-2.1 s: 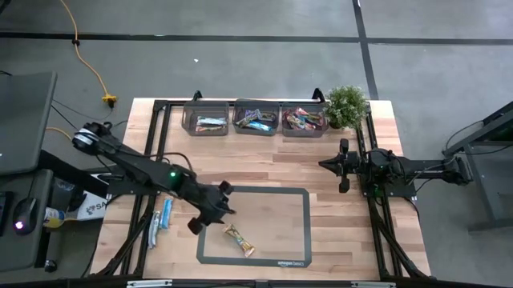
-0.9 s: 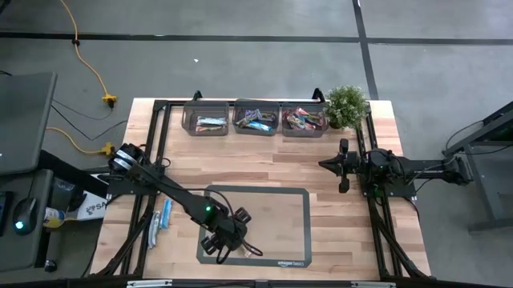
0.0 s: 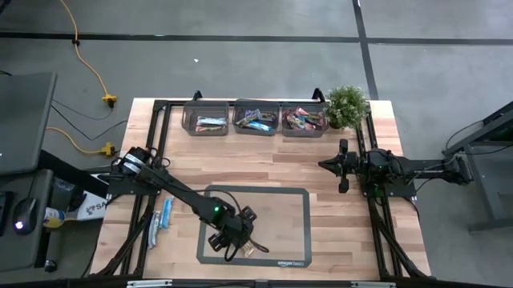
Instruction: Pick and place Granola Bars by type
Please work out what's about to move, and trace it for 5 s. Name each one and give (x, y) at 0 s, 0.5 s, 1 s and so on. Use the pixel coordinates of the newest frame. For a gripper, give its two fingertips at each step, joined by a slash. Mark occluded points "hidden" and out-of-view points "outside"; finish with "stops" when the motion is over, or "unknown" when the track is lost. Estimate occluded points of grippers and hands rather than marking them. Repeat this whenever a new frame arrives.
gold-wrapped granola bar: (240, 240) (240, 240) (240, 240) (240, 240) (240, 240) (240, 240) (240, 240) (250, 238) (265, 224) (266, 183) (247, 126)
robot's left gripper: (247, 229)/(235, 240) (244, 231)/(231, 242) (244, 230)/(232, 241) (244, 231)/(234, 240) (241, 233)/(235, 240) (241, 235)/(236, 239) (241, 236)/(237, 239) (247, 232)/(243, 236) (269, 232)/(266, 236) (274, 182)/(271, 188) (250, 111)/(249, 118)

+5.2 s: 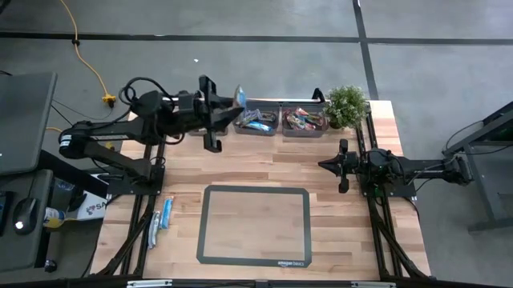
gold-wrapped granola bar: (239, 99) (218, 71) (198, 46) (195, 51) (200, 79) (206, 103) (208, 115) (209, 117) stops
robot's left gripper: (242, 99)/(243, 106) (225, 74)/(229, 79) (190, 45)/(197, 48) (182, 49)/(187, 53) (191, 79)/(194, 83) (199, 103)/(201, 107) (200, 112)/(201, 116) (206, 114)/(207, 117) (206, 116)/(206, 120) (204, 116)/(206, 124) (209, 111)/(211, 119)

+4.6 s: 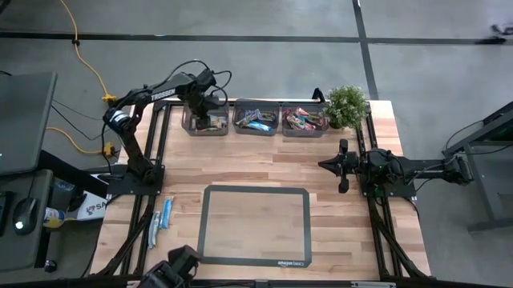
robot's left gripper: (206, 116)/(207, 124) (209, 109)/(211, 117) (207, 97)/(209, 107) (187, 92)/(192, 101) (165, 103)/(173, 107) (163, 137)/(168, 142) (159, 151)/(159, 159) (157, 161)/(157, 168) (155, 170)/(155, 176) (160, 164)/(160, 172) (167, 158)/(165, 168)

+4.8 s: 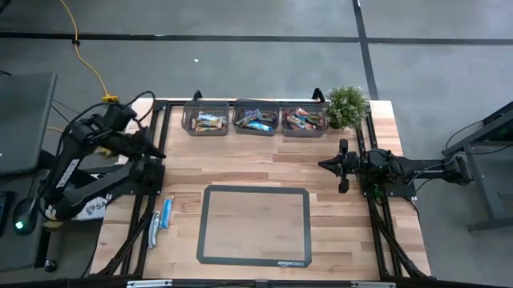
blue-wrapped granola bar: (166, 213) (166, 213) (166, 213) (166, 213) (166, 213) (166, 213) (166, 213) (166, 213) (166, 213) (166, 213) (186, 222)
robot's left gripper: (165, 158)/(164, 167) (167, 162)/(163, 172) (169, 166)/(162, 176) (174, 178)/(165, 186) (168, 191)/(156, 195) (178, 202)/(166, 205) (172, 204)/(161, 206) (172, 207)/(161, 209) (171, 208)/(163, 209) (172, 206)/(167, 207) (191, 212)/(187, 215)

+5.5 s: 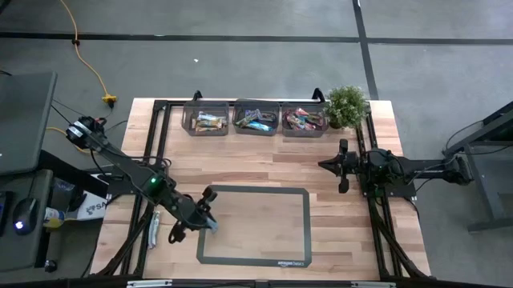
robot's left gripper: (216, 222)/(212, 227) (203, 215)/(201, 216) (201, 218)/(200, 219) (203, 211)/(196, 224) (199, 209)/(194, 223) (199, 210)/(195, 222) (199, 212)/(196, 221) stops

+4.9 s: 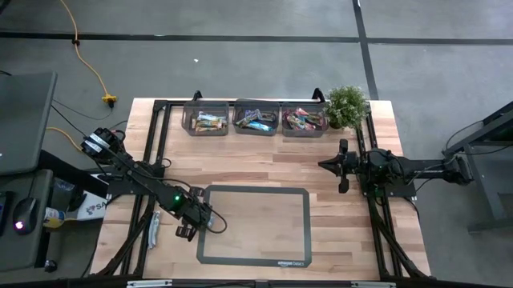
blue-wrapped granola bar: (204, 218) (204, 218) (209, 212) (210, 188) (191, 129) (172, 87) (187, 74) (199, 84) (202, 106) (201, 114) (203, 116)
robot's left gripper: (198, 215)/(197, 218) (199, 215)/(198, 217) (210, 213)/(209, 216) (217, 196)/(216, 199) (196, 134)/(197, 136) (176, 90)/(178, 91) (195, 77)/(198, 78) (200, 88)/(202, 88) (201, 114)/(203, 115) (195, 117)/(196, 119) (193, 114)/(193, 116)

